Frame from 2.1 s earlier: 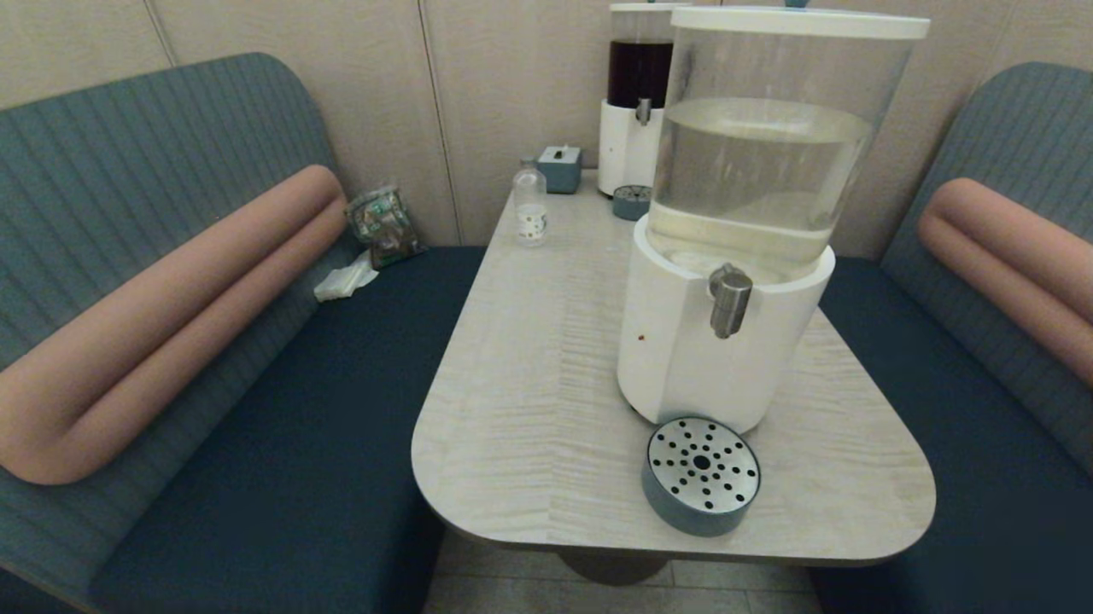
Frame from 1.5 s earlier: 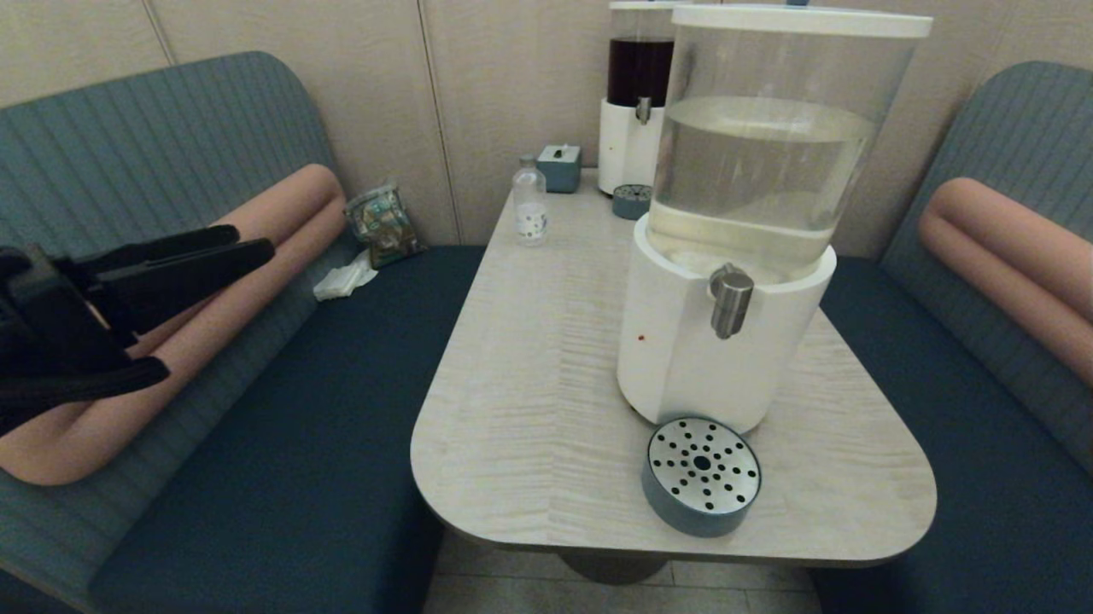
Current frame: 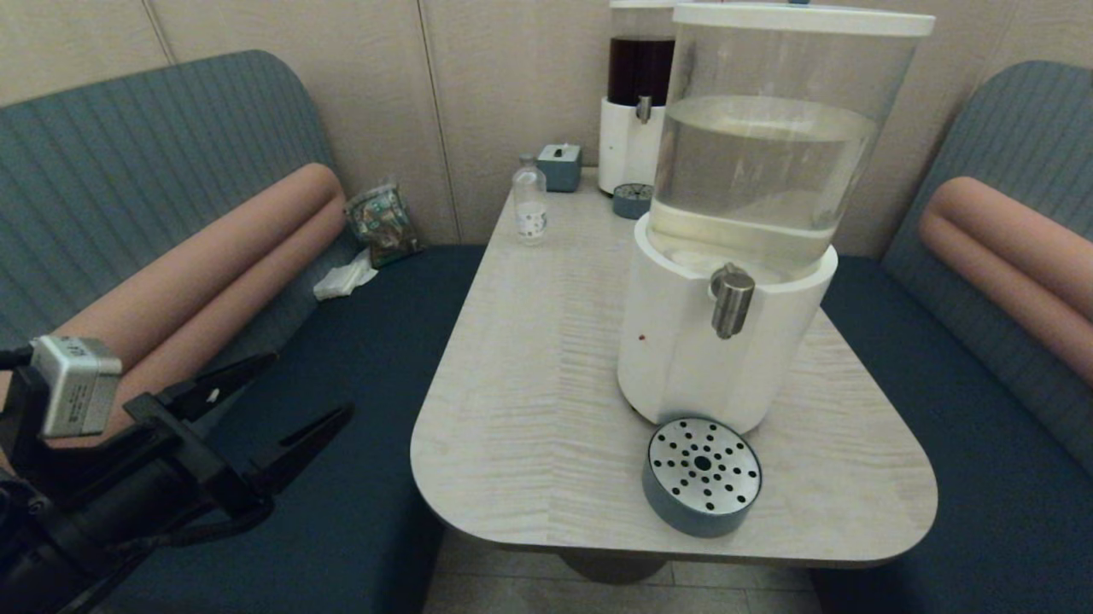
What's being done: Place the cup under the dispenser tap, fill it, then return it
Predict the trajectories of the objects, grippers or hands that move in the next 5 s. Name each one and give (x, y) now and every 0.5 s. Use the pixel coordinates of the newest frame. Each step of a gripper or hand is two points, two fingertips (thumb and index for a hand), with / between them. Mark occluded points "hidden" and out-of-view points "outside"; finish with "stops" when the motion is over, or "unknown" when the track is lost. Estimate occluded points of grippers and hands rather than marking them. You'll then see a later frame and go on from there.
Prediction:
grey cup: hidden hidden (270, 314) (272, 344) (273, 373) (281, 371) (269, 375) (265, 373) (269, 368) (356, 365) (496, 365)
human hand: outside outside (191, 253)/(313, 282) (208, 283)/(300, 323) (225, 314)/(287, 363) (233, 308)/(297, 357) (222, 312)/(283, 363) (216, 309)/(279, 358) outside outside outside
robot's left gripper: (289, 351)/(359, 388) (285, 348)/(356, 389) (283, 346)/(354, 388) (284, 345)/(355, 386) (288, 345)/(359, 385) (289, 346)/(359, 384) (289, 347)/(359, 385) (297, 343)/(342, 367) (301, 344)/(341, 367) (357, 317)/(391, 345) (548, 314)/(578, 342)

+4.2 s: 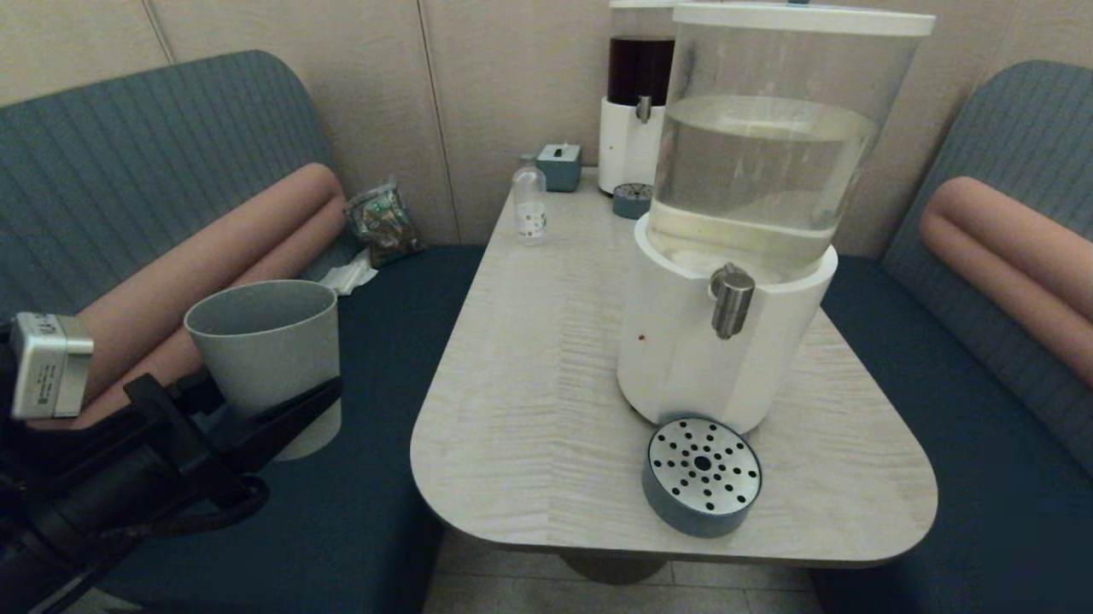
grey cup: (272, 365) (412, 365) (552, 365) (667, 369) (683, 389) (699, 409) stops
robot's left gripper: (307, 340)/(346, 366) (433, 307)/(463, 336) (600, 318)/(631, 345) (675, 348)/(709, 376) (692, 377)/(728, 406) (700, 389)/(736, 419) (703, 389)/(740, 419) (698, 387)/(735, 415) (693, 379)/(730, 406) (690, 377)/(733, 408) (680, 375)/(735, 414)

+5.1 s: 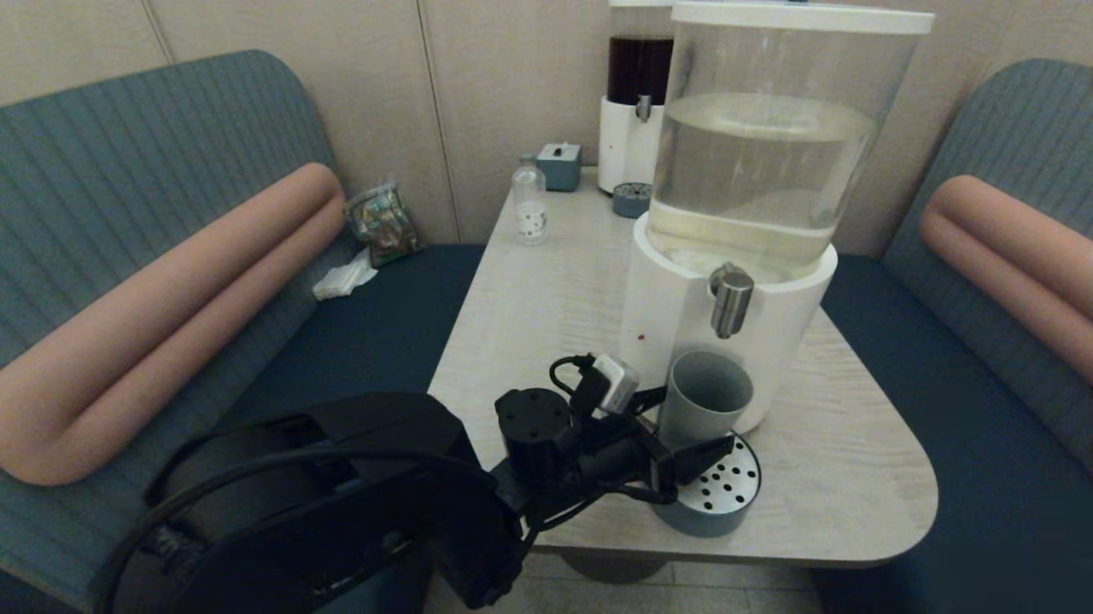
robot's left gripper: (678, 376)/(734, 416) (650, 402)/(712, 450) (586, 401)/(626, 431) (226, 306)/(227, 306) outside outside outside stops
robot's right gripper: outside outside outside outside outside outside outside outside outside outside (903, 249)/(904, 247)

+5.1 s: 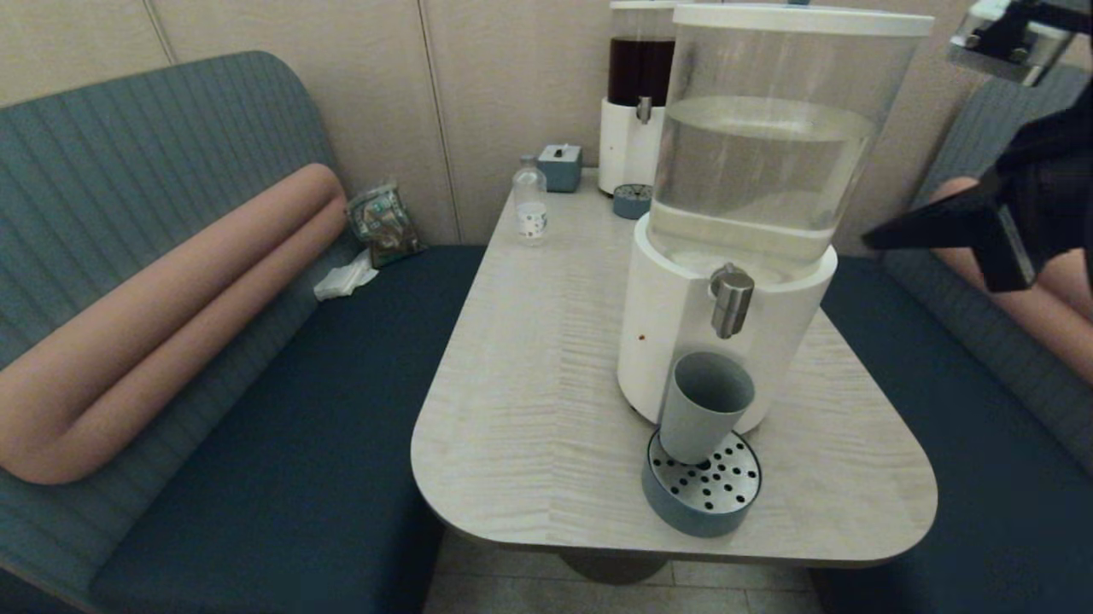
robot's right gripper: (881, 243)/(882, 241) (785, 244)/(786, 242) (767, 257)/(768, 256) (760, 265)/(761, 264) (751, 267)/(753, 266) (739, 271)/(740, 270) (726, 268)/(728, 267) (722, 269)/(723, 268) (744, 253)/(746, 252) (859, 215)/(861, 213) outside

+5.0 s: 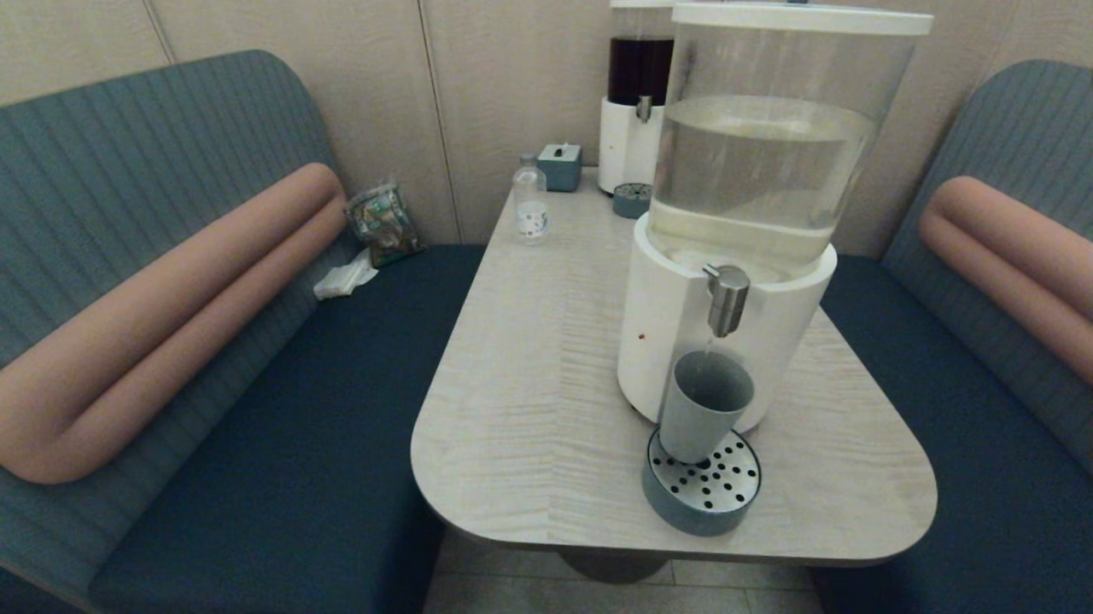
robot's right gripper: outside (1021, 140)/(1022, 139) outside outside outside (1001, 151)/(1003, 151) (797, 182)/(799, 182) (763, 212)/(766, 211) (726, 240)/(729, 239) (719, 262)/(721, 261) (714, 270)/(716, 269)

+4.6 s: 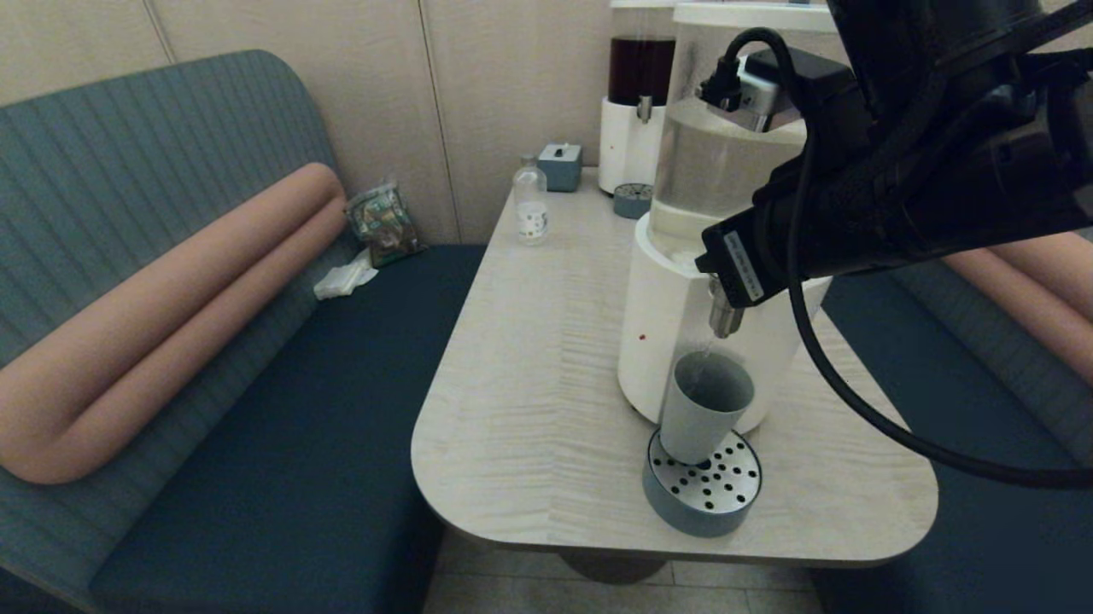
robot's right gripper: (719, 265)/(721, 264) (712, 269)/(714, 268) (713, 270)/(715, 269) (719, 268)/(721, 267) (727, 268)/(729, 267) (735, 269)/(737, 268) (736, 268)/(738, 267) (717, 252)/(719, 250) (814, 208)/(817, 207) outside outside

